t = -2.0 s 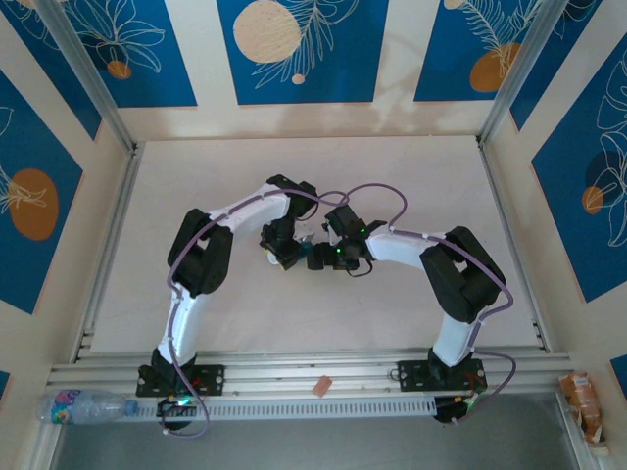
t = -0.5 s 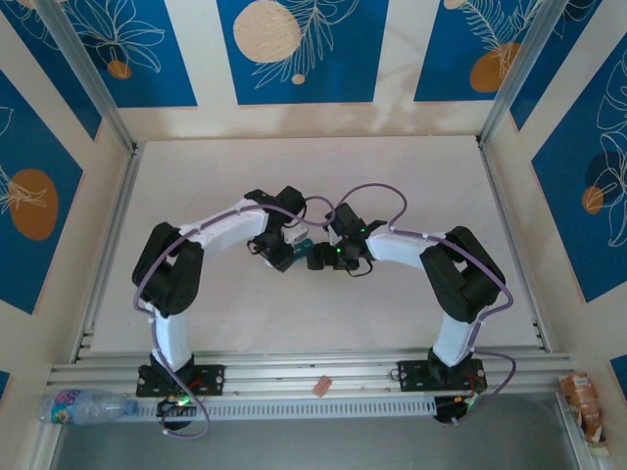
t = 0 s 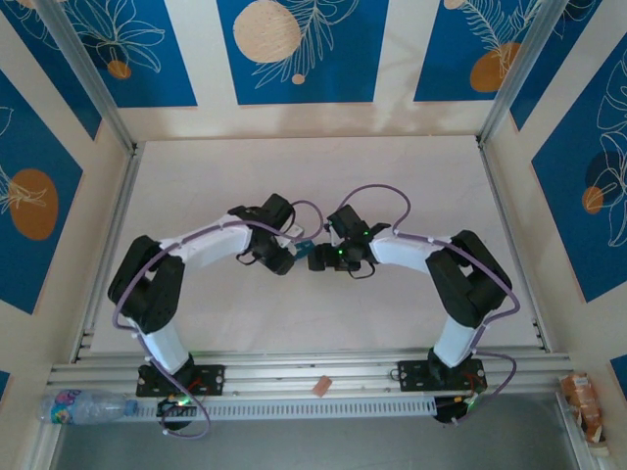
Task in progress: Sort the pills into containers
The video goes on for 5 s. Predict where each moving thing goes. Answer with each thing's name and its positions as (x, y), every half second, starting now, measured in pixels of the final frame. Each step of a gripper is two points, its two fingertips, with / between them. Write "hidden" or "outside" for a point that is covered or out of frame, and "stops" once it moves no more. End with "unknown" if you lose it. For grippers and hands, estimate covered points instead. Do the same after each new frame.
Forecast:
white pill bottle: (280, 252) (283, 245) (289, 226) (291, 221) (294, 219) (297, 219) (303, 214) (315, 208) (324, 207) (327, 209) (328, 211)
white bottle cap: hidden hidden (369, 251) (369, 251) (369, 251) (369, 251) (364, 225) (359, 194) (352, 190) (345, 196) (341, 200)
robot's left gripper: (274, 254)/(285, 263) (279, 246)/(291, 254) (288, 219)/(299, 228) (289, 205)/(300, 217) (294, 205)/(305, 217) (297, 207)/(307, 220) (303, 204)/(313, 216) (318, 193)/(328, 205) (329, 195)/(338, 207) stops
robot's right gripper: (319, 255)/(342, 255) (336, 235)/(360, 238) (363, 225)/(388, 231) (367, 228)/(392, 233) (368, 237)/(392, 239) (372, 240)/(386, 241) (371, 226)/(382, 227) (366, 174)/(378, 176) (357, 173)/(367, 175) (344, 188)/(354, 189) (342, 191)/(353, 192)

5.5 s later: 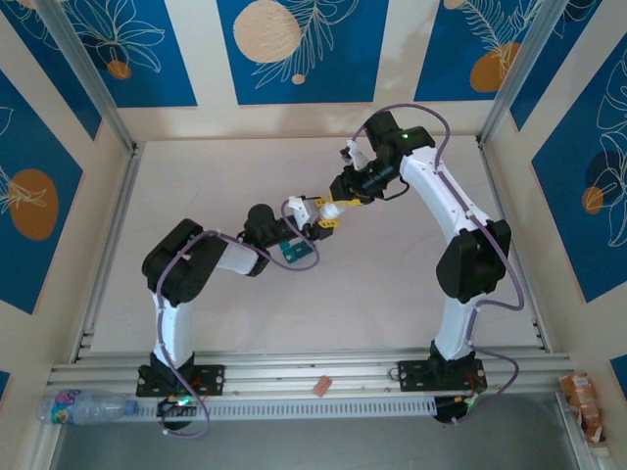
robot's right gripper: (340, 197)/(350, 197) (336, 200)/(346, 200) (335, 202)/(346, 204) (329, 199)/(350, 204) (346, 169)/(372, 177) (343, 171)/(370, 171) (339, 176)/(360, 175) (340, 177)/(351, 176) (336, 177)/(349, 176) (336, 175)/(350, 178) (325, 178)/(358, 184)

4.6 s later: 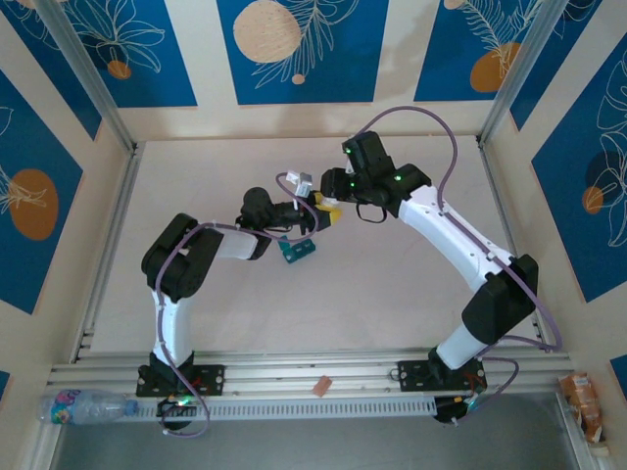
robot's right gripper: (335, 175)/(351, 178) (328, 175)/(361, 181) (348, 158)/(375, 162) (341, 169)/(363, 170) (339, 175)/(355, 176) (338, 176)/(350, 177) (337, 173)/(349, 178) (342, 166)/(372, 178) (345, 166)/(370, 170) (336, 175)/(352, 175) (336, 175)/(348, 177)

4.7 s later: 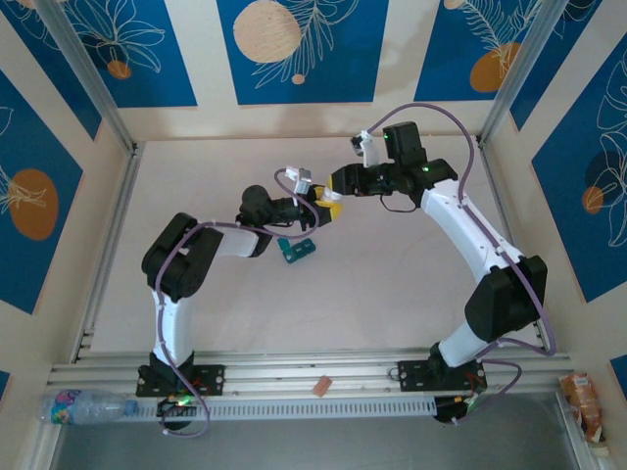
robot's right gripper: (336, 175)/(347, 176) (336, 173)/(349, 177) (335, 173)/(360, 182) (349, 163)/(375, 168) (337, 179)/(353, 179) (336, 179)/(348, 181) (336, 176)/(357, 184) (355, 160)/(381, 167) (336, 176)/(357, 176) (332, 181)/(347, 180) (333, 179)/(345, 181)

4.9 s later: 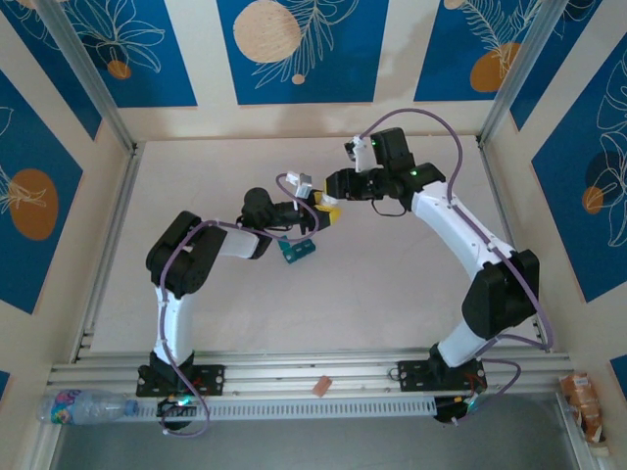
robot's right gripper: (333, 180)/(344, 180) (334, 178)/(347, 182) (339, 173)/(365, 181) (333, 178)/(352, 177) (334, 183)/(347, 182) (334, 181)/(346, 182) (334, 179)/(350, 183) (343, 181)/(364, 183) (337, 178)/(355, 177) (335, 179)/(351, 178) (333, 182)/(344, 181)

